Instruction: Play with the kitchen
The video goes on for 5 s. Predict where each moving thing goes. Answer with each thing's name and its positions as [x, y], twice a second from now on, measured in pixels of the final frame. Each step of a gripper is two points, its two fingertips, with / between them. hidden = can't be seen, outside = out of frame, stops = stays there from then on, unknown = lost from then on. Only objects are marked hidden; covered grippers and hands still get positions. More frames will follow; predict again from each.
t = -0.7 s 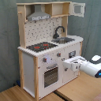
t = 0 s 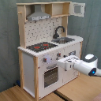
white robot gripper: [57, 59]/[64, 56] [52, 61]/[60, 58] [48, 61]/[56, 58] [45, 61]/[53, 57] [43, 60]/[51, 57] [43, 60]/[49, 58] [43, 60]/[47, 59] [43, 60]/[46, 60] [43, 59]/[46, 60] [44, 59]/[46, 61] [44, 59]/[46, 61]

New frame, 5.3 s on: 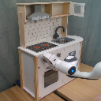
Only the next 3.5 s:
white robot gripper: [44, 59]/[45, 61] [44, 59]/[45, 61] [44, 58]/[45, 62] [44, 57]/[46, 64] [45, 57]/[47, 65] [45, 59]/[49, 66] [48, 61]/[52, 68] [50, 62]/[54, 69]

